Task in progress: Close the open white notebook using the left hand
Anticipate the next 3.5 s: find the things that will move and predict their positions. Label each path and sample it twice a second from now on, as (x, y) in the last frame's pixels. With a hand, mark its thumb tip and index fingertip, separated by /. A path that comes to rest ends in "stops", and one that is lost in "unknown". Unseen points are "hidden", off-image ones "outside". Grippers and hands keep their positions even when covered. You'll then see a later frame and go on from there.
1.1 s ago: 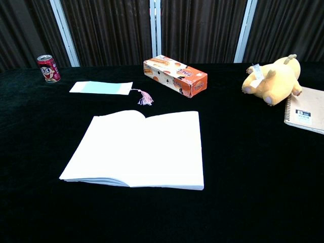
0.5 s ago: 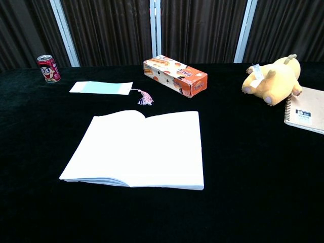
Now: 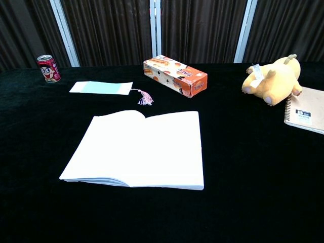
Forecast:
white notebook with yellow-striped cover: (139, 149) (139, 149) (139, 149) (139, 149) (136, 142) (137, 141) (151, 152) (154, 157)
left robot hand: outside (20, 174)/(56, 119) (67, 185)/(99, 137) (79, 183)/(112, 138) (93, 147)/(127, 105) (97, 143)/(130, 89) (95, 135)/(123, 72) (41, 145)/(70, 80)

